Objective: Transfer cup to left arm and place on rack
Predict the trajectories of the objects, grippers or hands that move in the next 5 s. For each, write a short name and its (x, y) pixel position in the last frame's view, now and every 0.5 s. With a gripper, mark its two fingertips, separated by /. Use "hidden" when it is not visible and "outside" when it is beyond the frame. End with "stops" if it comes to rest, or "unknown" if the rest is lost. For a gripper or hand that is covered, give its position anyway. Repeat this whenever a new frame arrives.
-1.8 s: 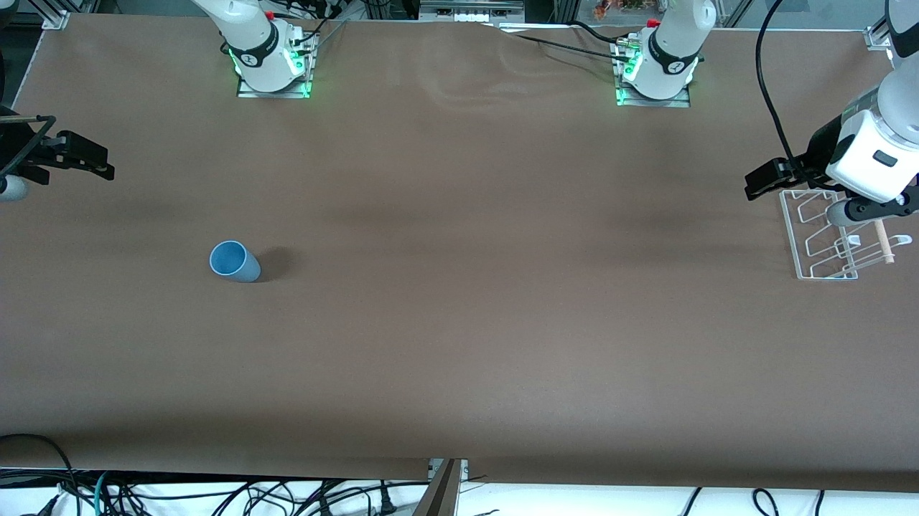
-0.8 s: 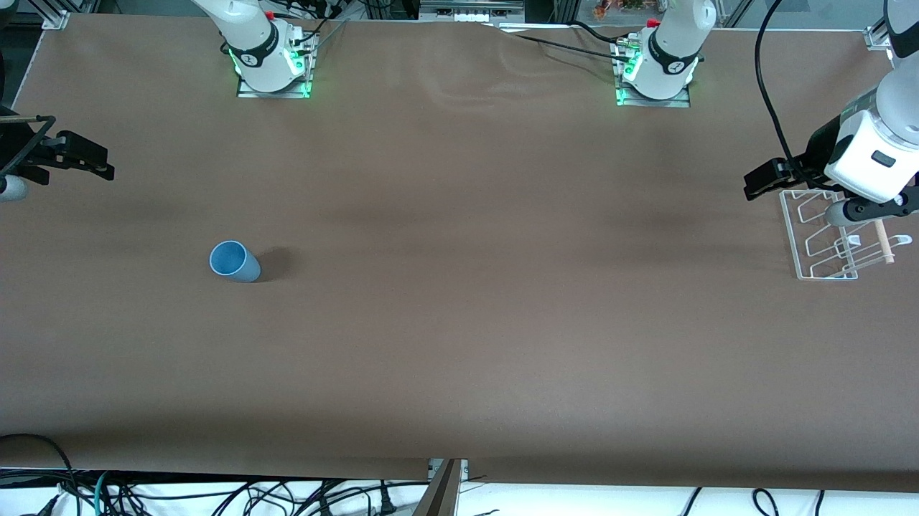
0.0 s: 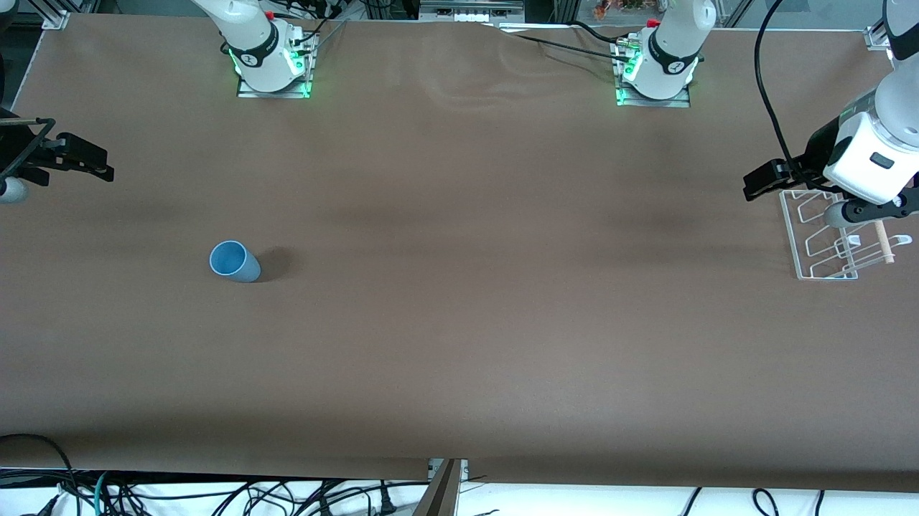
blue plastic cup: (234, 261) (234, 261) (234, 261) (234, 261) (234, 261) (234, 261) (234, 261) (234, 261) (236, 263) (240, 264) (266, 267)
robot's left gripper: (747, 194)/(803, 183) (746, 190)/(803, 179) (766, 186)/(824, 182) stops
robot's right gripper: (49, 179)/(109, 175) (49, 179)/(109, 175) (61, 191)/(119, 187) (112, 237)/(162, 234) (148, 258)/(193, 255) (171, 261)/(212, 257) (179, 259)/(219, 257) (187, 262)/(225, 260) (205, 263)/(215, 263) (215, 265)/(217, 265) (222, 277)/(224, 277)

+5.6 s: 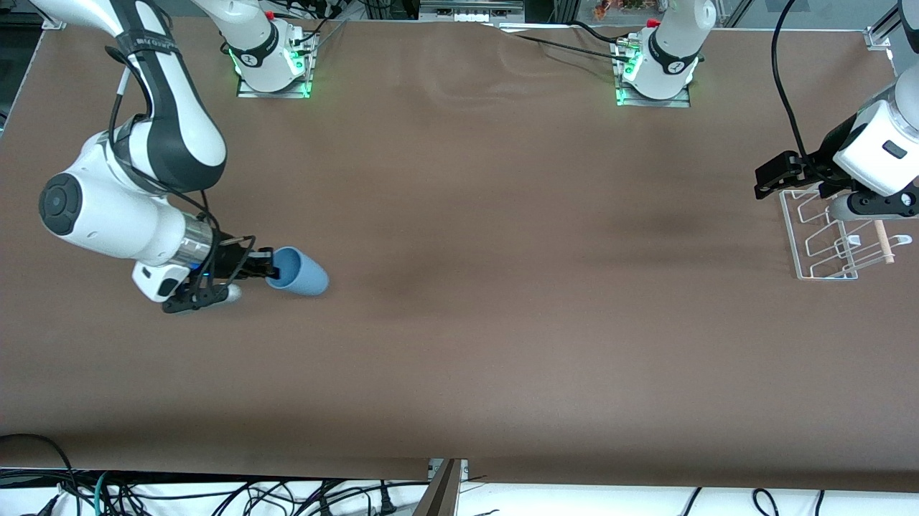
blue plastic cup: (297, 271) (356, 268) (402, 264) (428, 257) (454, 250) (476, 240) (488, 229) (491, 229) stops
robot's left gripper: (758, 193)/(816, 191) (758, 193)/(817, 191) (760, 193)/(819, 191) (761, 193)/(820, 192) (732, 191)/(789, 193) (638, 190)/(687, 212) (583, 214)/(621, 253) (548, 216)/(569, 260) (522, 216)/(537, 260) (507, 217)/(520, 260) (505, 224)/(515, 256)
robot's right gripper: (272, 275)/(275, 275) (337, 274)/(339, 273) (391, 266)/(393, 266) (419, 262)/(421, 261) (437, 255)/(439, 255) (452, 245)/(454, 245) (464, 236)/(466, 235) (466, 236)/(468, 236) stops

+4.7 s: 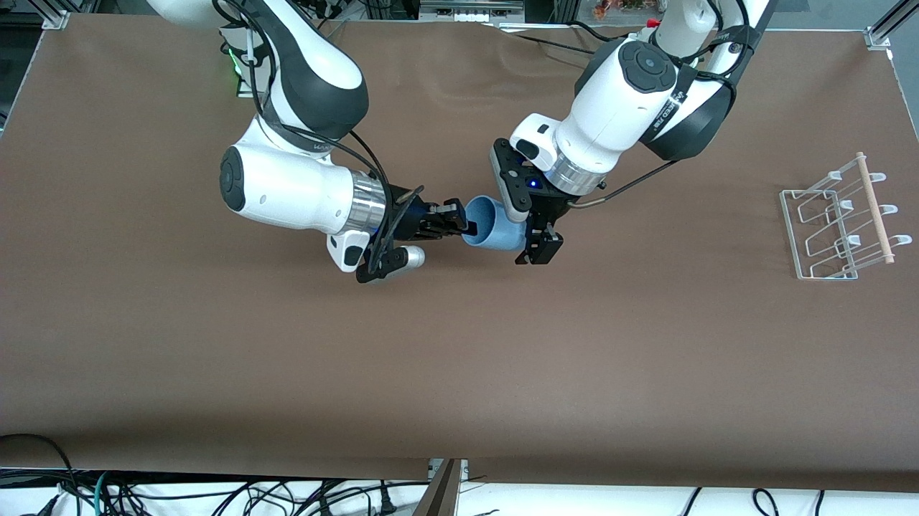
blue plastic cup: (497, 225) (497, 225) (507, 229) (593, 225) (684, 211) (740, 194) hidden hidden hidden (882, 158) (886, 155)
robot's left gripper: (506, 217)/(520, 261) (506, 224)/(515, 256) (519, 227)/(529, 259) (596, 224)/(613, 257) (703, 189)/(725, 220) (762, 166)/(786, 195) (806, 128)/(828, 156) (871, 118)/(885, 150) (894, 138)/(898, 172) (898, 144)/(894, 177) (911, 140)/(907, 173)
robot's right gripper: (472, 231)/(474, 231) (472, 233)/(474, 232) (467, 234)/(480, 229) (419, 244)/(454, 231) (348, 253)/(384, 243) (245, 263)/(285, 248) (141, 250)/(193, 239) (55, 201)/(117, 198) (50, 184)/(111, 179) (53, 180)/(114, 175) (55, 179)/(116, 174)

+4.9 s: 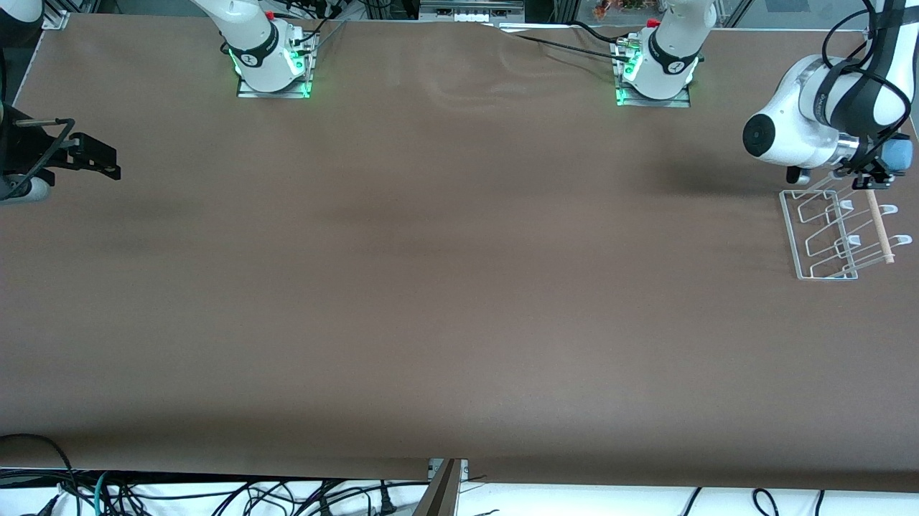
blue plastic cup: (885, 155) (893, 155) (877, 157) (874, 160) (877, 163) (889, 161) (880, 166) (853, 175) (816, 186) stops
robot's left gripper: (907, 140)/(902, 173) (918, 141)/(915, 173) (899, 142)/(895, 173) (900, 146)/(896, 177) (906, 149)/(900, 180) (918, 147)/(912, 177) (905, 153)/(899, 183) (893, 155)/(886, 192) (881, 156)/(883, 194) (836, 167)/(863, 200) (791, 146)/(827, 180)

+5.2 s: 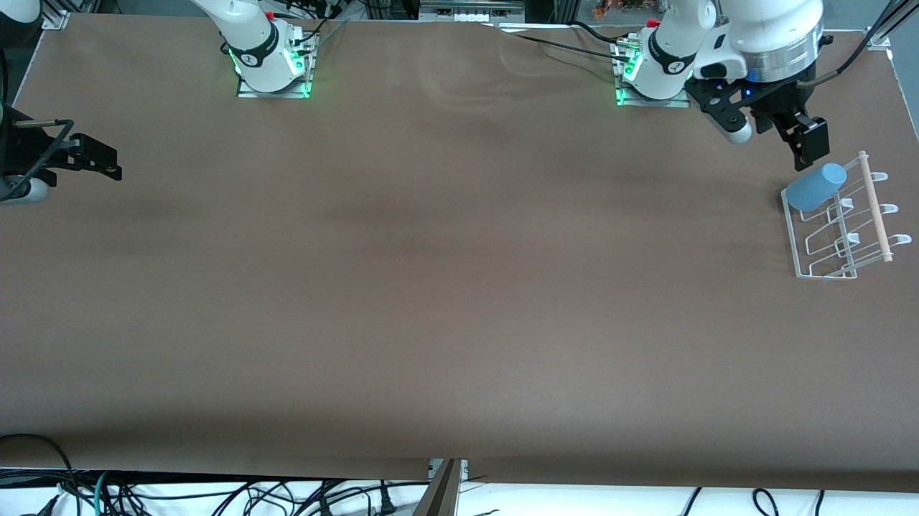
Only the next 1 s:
robot's left gripper: (766, 133)/(803, 167) (737, 164)/(797, 181) (744, 188)/(805, 188)

